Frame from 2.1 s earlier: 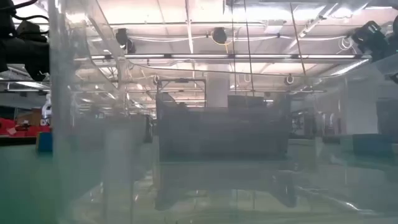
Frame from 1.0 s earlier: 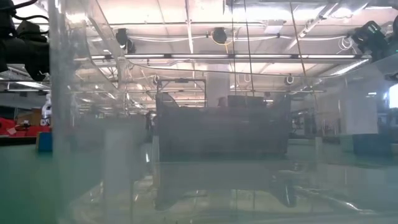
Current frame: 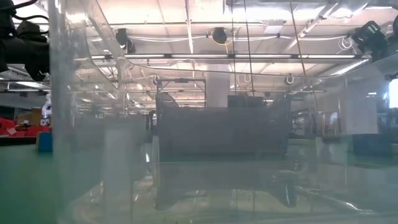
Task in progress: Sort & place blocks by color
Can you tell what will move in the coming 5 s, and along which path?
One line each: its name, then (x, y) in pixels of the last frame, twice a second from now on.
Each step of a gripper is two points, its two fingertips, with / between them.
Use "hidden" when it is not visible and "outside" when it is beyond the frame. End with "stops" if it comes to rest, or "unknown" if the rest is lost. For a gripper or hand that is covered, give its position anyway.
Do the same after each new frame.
robot's left gripper: (75, 60)/(84, 51) (75, 61)/(84, 51) (75, 61)/(84, 51) (75, 61)/(84, 51) (74, 59)/(84, 49) (70, 53)/(76, 39) (80, 21)/(81, 5) (104, 32)/(111, 20) (114, 74)/(121, 61) (90, 106)/(100, 101) (62, 124)/(73, 125)

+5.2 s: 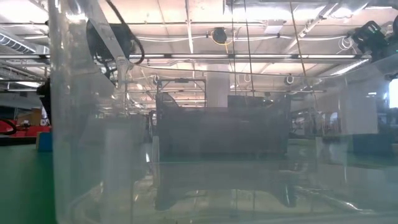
yellow block: (44, 141) (86, 109) (129, 77) (171, 45) hidden hidden hidden (136, 80) (131, 96) (132, 96) hidden
robot's left gripper: (58, 134)/(68, 137) (56, 142)/(60, 144) (93, 122)/(98, 122) (181, 41)/(185, 35) outside (187, 22)/(191, 16) (138, 68)/(145, 67) (115, 108)/(123, 109) (106, 120)/(116, 121) (114, 117)/(128, 116) (147, 80)/(156, 72)

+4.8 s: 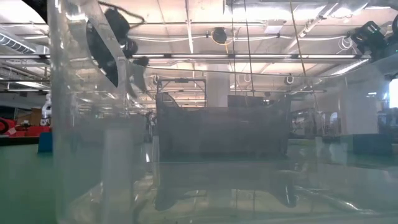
blue block: (47, 142) (47, 142) (47, 142) (47, 142) (47, 142) (47, 142) (47, 142) (47, 142) (47, 142) (49, 141) (64, 128)
robot's left gripper: (137, 94)/(148, 90) (152, 72)/(160, 62) (151, 67)/(156, 54) (126, 82)/(129, 68) (91, 100)/(98, 88) (67, 112)/(79, 104) (51, 122)/(67, 116) (35, 136)/(51, 132) (54, 145)/(60, 150) (58, 148)/(59, 149) (71, 128)/(72, 128)

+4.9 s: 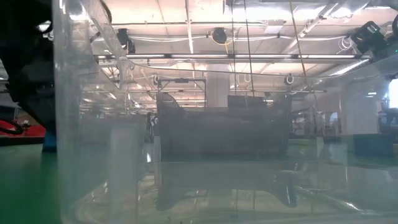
blue block: (51, 139) (114, 84) (177, 29) (193, 18) (197, 19) (200, 18) (200, 15) (200, 11) (201, 9) (203, 2) (205, 1)
robot's left gripper: (64, 137)/(65, 136) (131, 83)/(131, 83) (179, 15)/(179, 15) (190, 7)/(190, 7) (193, 16)/(193, 16) (193, 11)/(193, 11) (193, 10)/(193, 10) (194, 8)/(194, 8) (194, 6)/(194, 6) outside outside
robot's right gripper: (364, 51)/(374, 60) (364, 51)/(374, 59) (364, 51)/(374, 60) (364, 51)/(374, 59) (364, 51)/(374, 60) (364, 50)/(373, 59) (328, 47)/(325, 60) (324, 5)/(316, 22) outside outside/(290, 14) outside

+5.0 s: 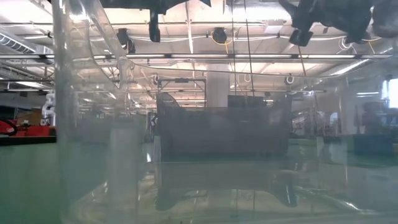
robot's right gripper: outside outside/(252, 9) outside outside outside outside outside outside (229, 3)/(227, 10) (228, 45)/(230, 48) (215, 81)/(218, 85)

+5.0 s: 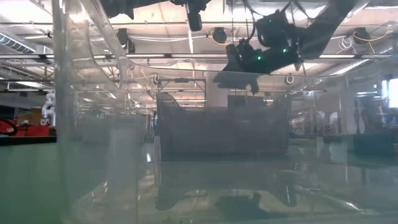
green block: hidden hidden hidden hidden hidden hidden hidden hidden hidden (171, 35) (197, 26)
robot's left gripper: outside outside outside (185, 0)/outside outside outside outside outside (82, 74)/(100, 62) (176, 42)/(184, 30) (195, 31)/(201, 20)
robot's right gripper: (215, 83)/(218, 87) (214, 98)/(219, 103) (213, 75)/(219, 84) (236, 57)/(240, 65) (240, 50)/(243, 58) (242, 57)/(246, 65) (245, 63)/(248, 70) (244, 63)/(248, 70) (242, 57)/(246, 67) (234, 21)/(235, 38) (229, 6)/(230, 25)

